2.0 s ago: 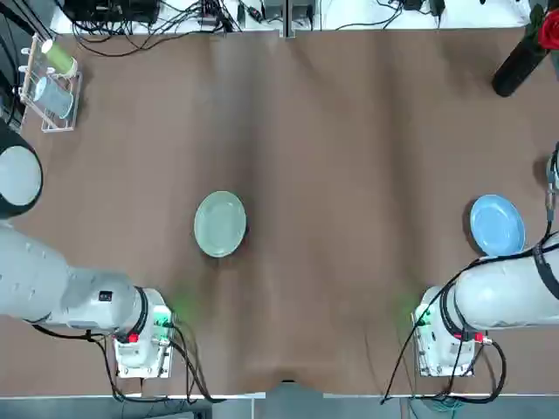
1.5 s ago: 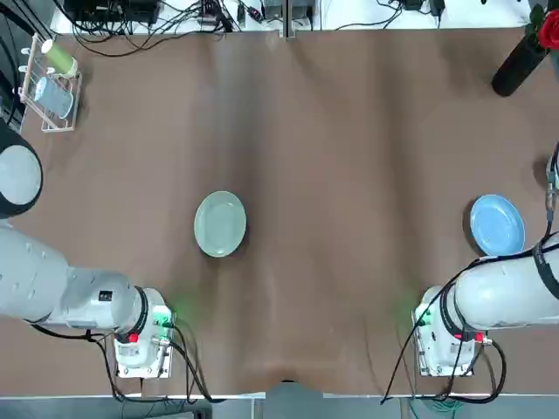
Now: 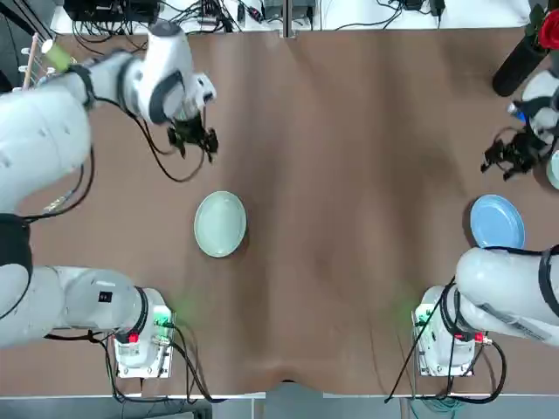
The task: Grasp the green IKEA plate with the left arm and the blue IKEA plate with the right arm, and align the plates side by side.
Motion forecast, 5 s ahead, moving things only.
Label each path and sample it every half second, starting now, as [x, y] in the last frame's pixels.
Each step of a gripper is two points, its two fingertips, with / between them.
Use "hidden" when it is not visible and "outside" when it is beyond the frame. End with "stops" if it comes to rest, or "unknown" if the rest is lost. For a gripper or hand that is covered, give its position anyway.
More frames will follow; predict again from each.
green plate: [220, 224] [220, 224] [226, 221] [233, 205] [241, 185] [242, 173] [248, 168] [259, 161] [274, 159] [289, 158] [293, 159]
blue plate: [497, 226] [497, 226] [490, 220] [476, 214] [460, 207] [439, 200] [414, 196] [385, 196] [372, 187] [358, 177] [357, 174]
left gripper: [183, 158]/[211, 162] [211, 202]/[236, 205] [222, 209]/[245, 212] [235, 196]/[257, 198] [249, 179]/[270, 178] [260, 169]/[282, 168] [266, 165]/[288, 163] [279, 162]/[300, 159] [292, 166]/[314, 160] [306, 169]/[327, 162] [309, 167]/[331, 159]
right gripper: [482, 171]/[505, 180] [479, 207]/[499, 218] [467, 205]/[483, 212] [451, 194]/[464, 202] [433, 181]/[446, 190] [414, 171]/[425, 182] [391, 165]/[401, 178] [365, 162]/[375, 177] [355, 152]/[364, 168] [345, 143]/[354, 160] [342, 140]/[351, 157]

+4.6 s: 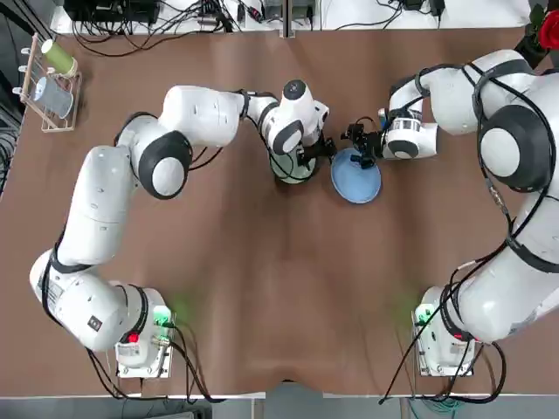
blue plate: [355, 175] [357, 174] [360, 173] [360, 166] [356, 158] [346, 157] [338, 157] stops
left gripper: [308, 169]/[329, 162] [310, 166]/[331, 159] [311, 163]/[333, 155] [307, 158]/[329, 150] [285, 142]/[309, 136] [251, 113]/[277, 110] [212, 79]/[240, 79] [166, 37]/[195, 35] outside outside outside
right gripper: [343, 141]/[352, 158] [342, 140]/[350, 157] [341, 139]/[349, 156] [337, 136]/[343, 155] [328, 134]/[333, 155] [317, 135]/[324, 158] [310, 136]/[318, 159] [311, 134]/[320, 156] [311, 122]/[322, 142] [318, 82]/[330, 103] [330, 46]/[342, 66]

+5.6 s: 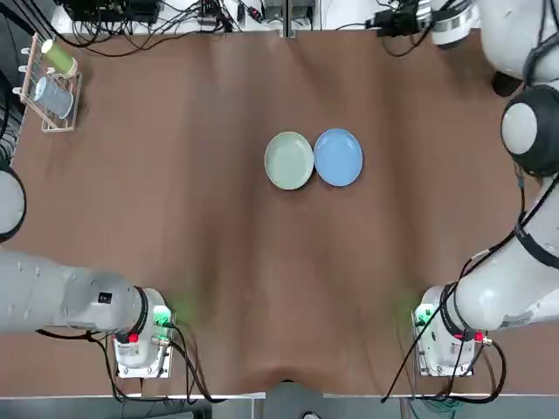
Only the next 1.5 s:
right gripper: [366, 25]/[377, 35] [414, 39]/[432, 43] [457, 20]/[484, 21] [483, 8]/[514, 9]

